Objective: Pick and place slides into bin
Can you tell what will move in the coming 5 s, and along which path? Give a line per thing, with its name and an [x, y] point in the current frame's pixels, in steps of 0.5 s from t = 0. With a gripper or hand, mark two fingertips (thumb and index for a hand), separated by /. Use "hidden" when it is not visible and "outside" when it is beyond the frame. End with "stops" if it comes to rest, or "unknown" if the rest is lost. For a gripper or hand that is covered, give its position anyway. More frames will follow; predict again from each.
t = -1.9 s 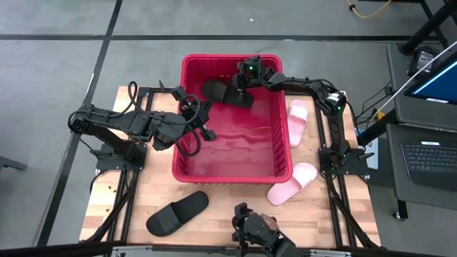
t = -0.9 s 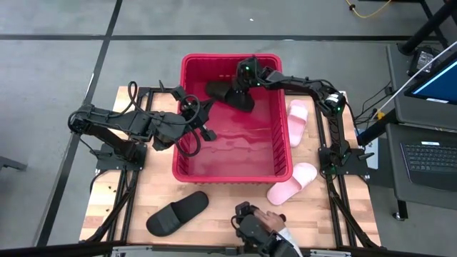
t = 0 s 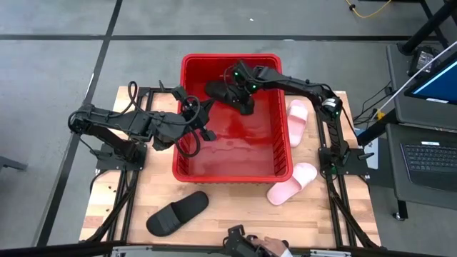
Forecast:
human hand: [256, 245]/[253, 240] [266, 249]/[264, 244] [266, 250]/[264, 245] [266, 251]/[264, 245] outside outside outside outside outside outside outside
robot's left gripper: [214, 98]/[214, 98] [214, 98]/[214, 98] [214, 98]/[215, 99] [215, 99]/[215, 99] [214, 98]/[214, 98] [208, 108]/[208, 108] [196, 137]/[196, 137] [178, 176]/[178, 176] [148, 209]/[148, 209] [154, 216]/[154, 216] [165, 235]/[165, 235]
robot's right gripper: [232, 102]/[232, 102] [241, 113]/[241, 113] [247, 105]/[247, 105] [245, 108]/[245, 108] [236, 92]/[236, 92] [247, 88]/[247, 88] [256, 108]/[256, 108] [253, 127]/[253, 127] [239, 156]/[239, 156] stops

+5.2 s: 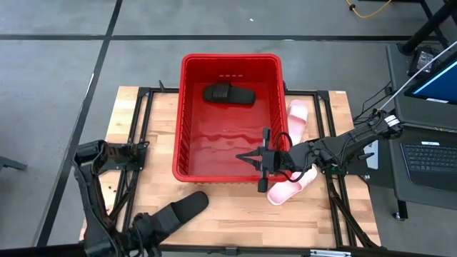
black slide sandal: [177, 213] [177, 213] [177, 213] [177, 213] [178, 213] [180, 211] [183, 210] [185, 214] [190, 214] [199, 210] [209, 205]
robot's left gripper: [169, 235]/[169, 235] [166, 235]/[168, 238] [157, 230]/[161, 235] [163, 233]/[166, 237] [162, 232]/[165, 236] [173, 227]/[177, 231] [179, 221]/[183, 225] [184, 223]/[185, 224] [184, 238]/[184, 238] [187, 248]/[187, 248] [198, 235]/[198, 235]

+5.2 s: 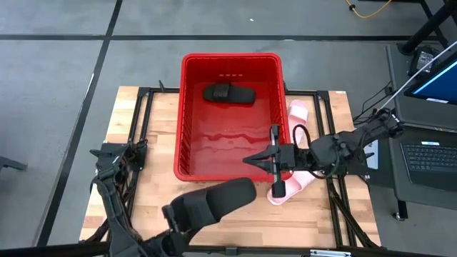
black slide sandal: [213, 203] [222, 163] [234, 140] [246, 132] [247, 125] [242, 105] [238, 89] [240, 100] [234, 109] [233, 110] [229, 108]
robot's left gripper: [202, 223]/[202, 223] [212, 182]/[212, 183] [221, 155]/[221, 155] [236, 148]/[236, 148] [236, 141]/[236, 142] [231, 120]/[231, 120] [226, 99]/[226, 99] [227, 110]/[227, 110] [222, 118]/[222, 118] [221, 119]/[221, 119] [219, 119]/[219, 119]
robot's right gripper: [244, 161]/[244, 160] [254, 156]/[254, 155] [260, 135]/[260, 135] [274, 134]/[274, 134] [277, 134]/[277, 134] [277, 124]/[277, 124] [277, 108]/[277, 108] stops

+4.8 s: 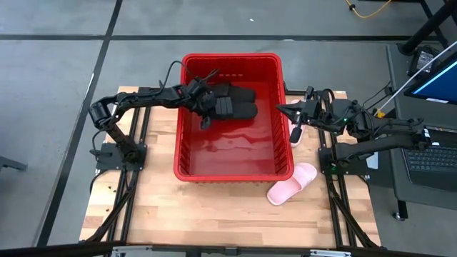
robot's left gripper: [220, 117]/[220, 117] [219, 118]/[219, 118] [219, 117]/[219, 117] [218, 115]/[218, 116] [217, 108]/[219, 112] [214, 109]/[217, 113] [213, 107]/[215, 111] [210, 103]/[213, 108] [209, 99]/[212, 105] [222, 90]/[224, 96] [228, 101]/[228, 101]

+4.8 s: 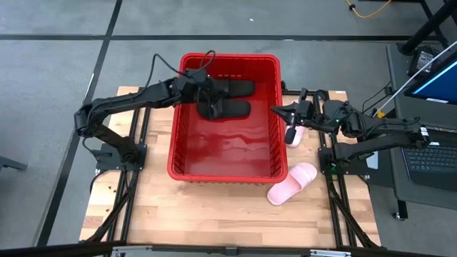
robot's left gripper: [225, 92]/[226, 95] [229, 114]/[229, 114] [224, 130]/[224, 130] [214, 129]/[214, 129] [212, 127]/[212, 127] [211, 122]/[211, 123] [211, 124]/[211, 124] [211, 124]/[211, 124] [207, 128]/[207, 128] [207, 126]/[207, 126] [210, 118]/[210, 118]
robot's right gripper: [271, 108]/[271, 108] [271, 119]/[271, 119] [285, 120]/[285, 120] [298, 117]/[298, 117] [300, 116]/[300, 116] [292, 121]/[293, 121] [297, 121]/[298, 121] [296, 127]/[299, 124] [295, 128]/[302, 122] [296, 121]/[302, 116] [294, 119]/[300, 114]

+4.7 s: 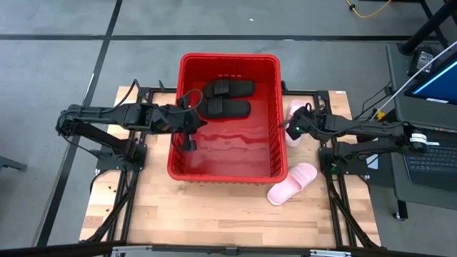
pink slide sandal: [296, 123] [296, 123] [296, 123] [295, 123] [295, 123] [295, 120] [297, 114] [299, 108] [300, 95] [297, 76] [277, 76]
robot's left gripper: [207, 123]/[207, 123] [212, 116]/[212, 116] [213, 110]/[213, 110] [213, 109]/[213, 109] [214, 109]/[214, 109] [214, 110]/[214, 110] [214, 110]/[214, 110] [214, 111]/[214, 111] [214, 111]/[214, 111] [212, 108]/[212, 108] [204, 103]/[204, 103]
robot's right gripper: [298, 118]/[304, 114] [295, 117]/[301, 112] [294, 125]/[300, 120] [295, 120]/[301, 115] [297, 117]/[302, 113] [298, 119]/[304, 115] [303, 115]/[304, 114] [304, 108]/[305, 107] [309, 88]/[309, 88] [310, 64]/[310, 64] [283, 64]/[284, 64]

